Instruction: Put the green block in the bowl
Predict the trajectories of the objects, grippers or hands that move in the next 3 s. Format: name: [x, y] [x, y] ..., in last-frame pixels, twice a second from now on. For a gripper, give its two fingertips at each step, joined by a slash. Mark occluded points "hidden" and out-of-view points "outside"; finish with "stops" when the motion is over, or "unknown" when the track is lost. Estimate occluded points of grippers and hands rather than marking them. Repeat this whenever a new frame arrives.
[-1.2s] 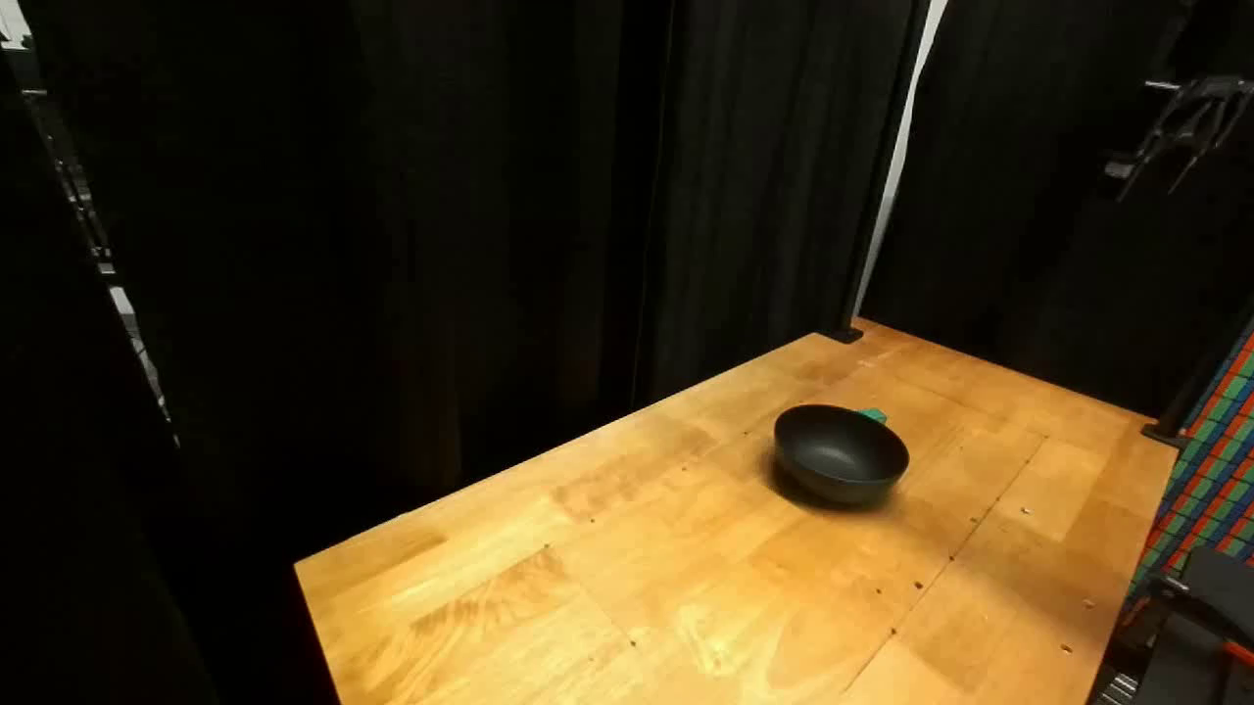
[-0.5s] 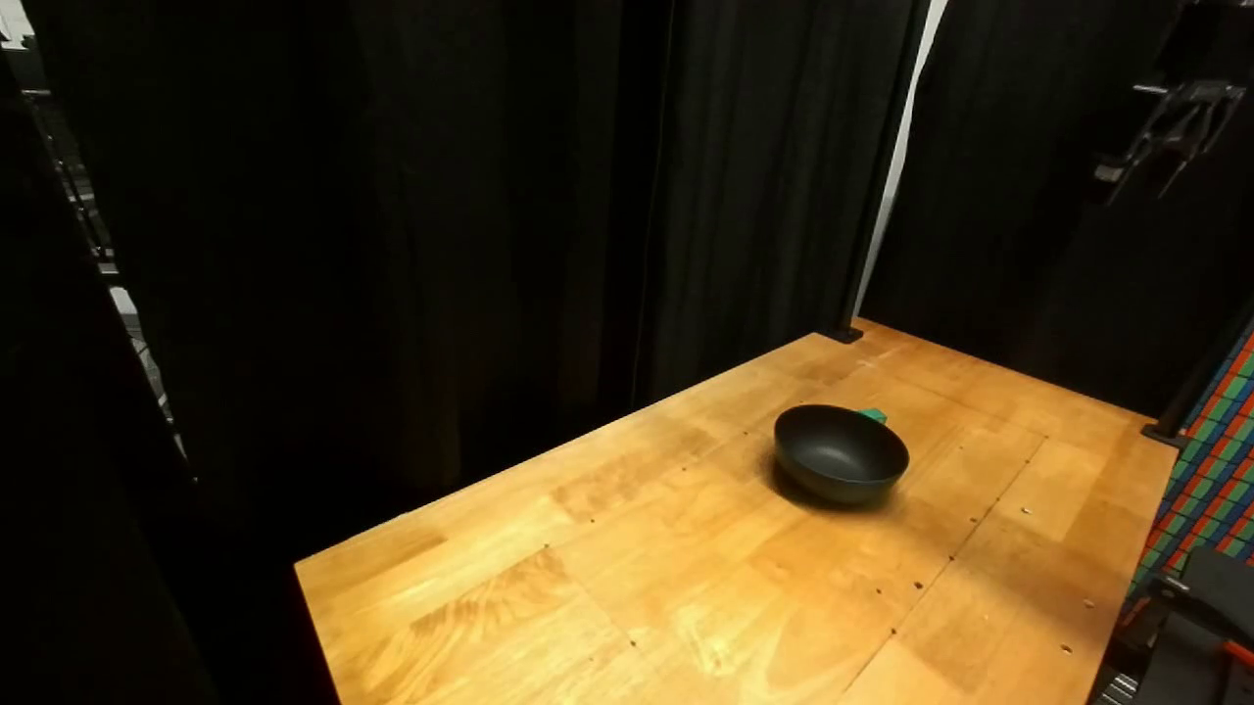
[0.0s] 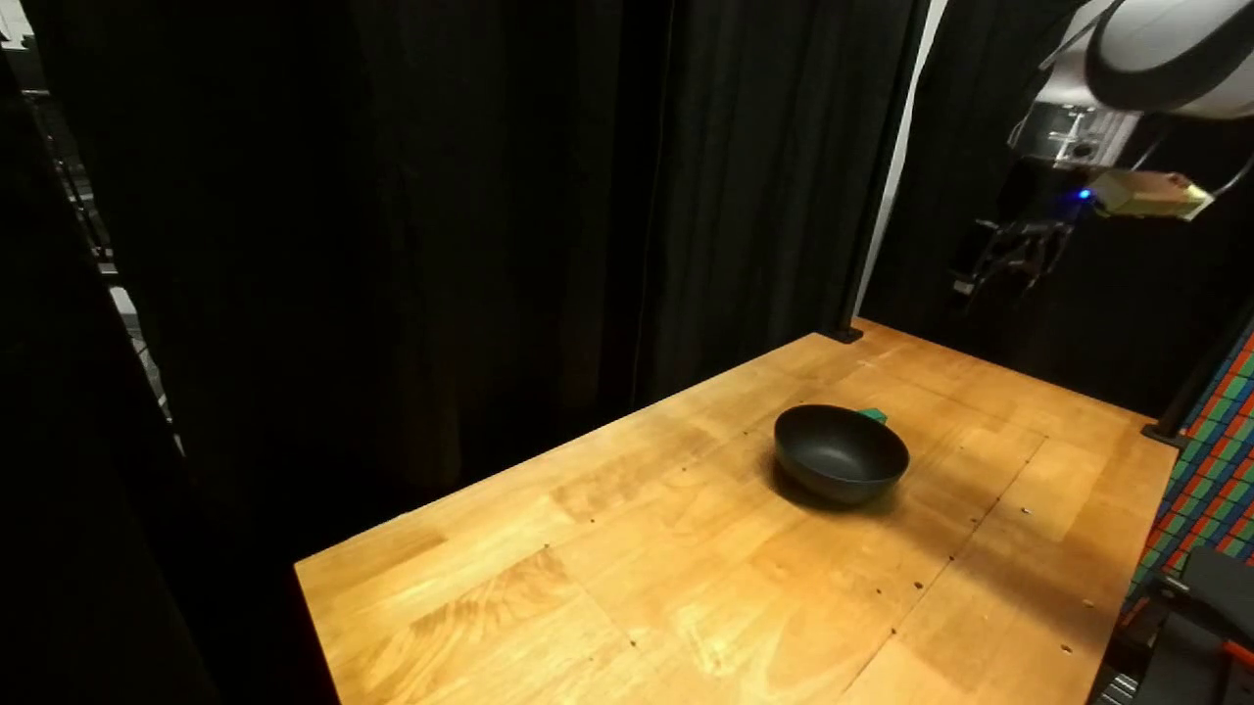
gripper: [1006, 307]/[960, 314] [953, 350]/[907, 357] [937, 381]/[890, 384] [917, 403]/[870, 407] [898, 415]/[853, 420] [885, 427]/[855, 431] [883, 405]/[862, 407]

